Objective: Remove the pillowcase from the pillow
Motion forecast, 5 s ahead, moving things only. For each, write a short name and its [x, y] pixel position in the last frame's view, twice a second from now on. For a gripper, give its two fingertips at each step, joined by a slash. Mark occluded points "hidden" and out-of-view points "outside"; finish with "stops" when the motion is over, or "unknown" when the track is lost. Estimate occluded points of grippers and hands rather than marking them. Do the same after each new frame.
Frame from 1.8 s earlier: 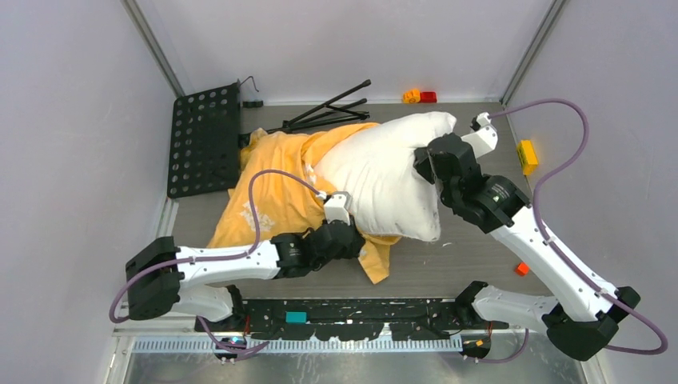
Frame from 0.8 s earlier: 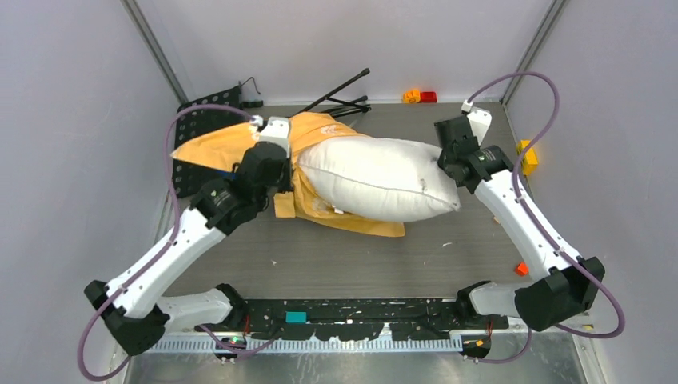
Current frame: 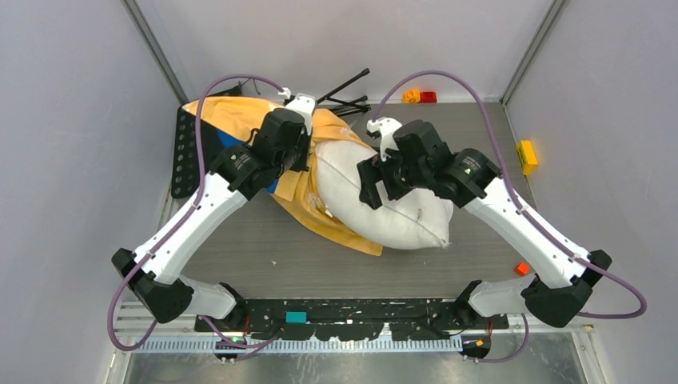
white pillow: [370, 192] [372, 189] [370, 171] [365, 163] [366, 157] [367, 157] [371, 155] [380, 165] [376, 188] [374, 190] [372, 184]
orange and blue pillowcase: [282, 165] [287, 173] [300, 180] [295, 168] [289, 159] [288, 159] [288, 153] [288, 153] [286, 184] [286, 188] [284, 197]
robot's left gripper: [304, 152]/[305, 152] [291, 155]/[292, 155] [276, 160]/[279, 160] [258, 176]/[290, 173] [293, 219]/[319, 214] [321, 206]/[348, 198] [320, 184]/[321, 183] [271, 173]/[272, 173] [317, 184]/[317, 184] [311, 185]/[312, 185] [294, 185]/[295, 185]
robot's right gripper: [362, 197]/[387, 181] [392, 182]/[393, 181] [409, 155]/[410, 154] [399, 141]/[400, 141] [396, 131]/[396, 131] [397, 133]/[398, 133] [403, 136]/[404, 136] [429, 114]/[429, 115] [398, 125]/[427, 124] [375, 195]/[404, 184] [402, 206]/[404, 205]

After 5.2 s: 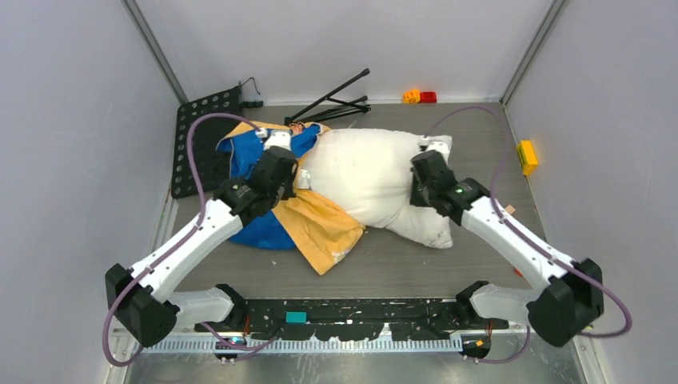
white pillow: [371, 181] [377, 186] [377, 185] [373, 186] [373, 189] [384, 193] [390, 201] [385, 218] [388, 224] [391, 224] [408, 217]
orange and blue pillowcase: [284, 199] [288, 206] [283, 189] [277, 185] [275, 184] [289, 177] [293, 176] [291, 179] [291, 182] [296, 188] [299, 200]
robot's left gripper: [285, 183]/[285, 183] [264, 169]/[287, 165] [314, 211]/[347, 214] [317, 231]/[348, 217] [310, 227]/[316, 224] [251, 211]/[254, 209] [242, 195]/[245, 193] [263, 198]/[267, 197] [255, 200]/[272, 199] [267, 203]/[300, 214] [261, 201]/[272, 202]
robot's right gripper: [416, 195]/[416, 195] [426, 187]/[427, 187] [417, 183]/[417, 183] [410, 185]/[410, 186] [413, 187]/[414, 187] [447, 183]/[448, 184] [446, 176]/[460, 179] [377, 184]/[406, 176] [336, 224]/[356, 208] [345, 215]/[345, 215] [349, 209]/[350, 209]

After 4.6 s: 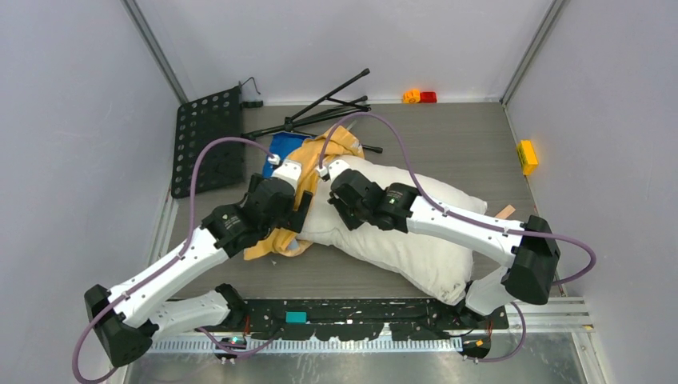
white pillow: [392, 224] [414, 214] [440, 206] [459, 172] [442, 137] [426, 151] [430, 152] [431, 149] [435, 144] [442, 138] [442, 137]
orange and blue pillowcase: [297, 189] [300, 204] [300, 218] [296, 205] [282, 179] [263, 178] [258, 174] stops
robot's left gripper: [267, 201]/[300, 213] [258, 197]/[266, 198] [248, 200]/[255, 201] [253, 165]/[258, 165] [197, 84]/[229, 77] [226, 163]/[262, 159] [247, 212]/[278, 210] [237, 195]/[268, 195] [220, 192]/[251, 187] [233, 191]/[262, 189] [232, 188]/[262, 187]
robot's right gripper: [345, 215]/[345, 215] [369, 195]/[369, 195] [454, 177]/[455, 177] [453, 149]/[453, 149] [448, 70]/[457, 72] [416, 129]/[445, 133] [429, 190]/[457, 194] [436, 182]/[465, 188] [453, 174]/[479, 180] [463, 168]/[487, 174] [459, 168]/[483, 174]

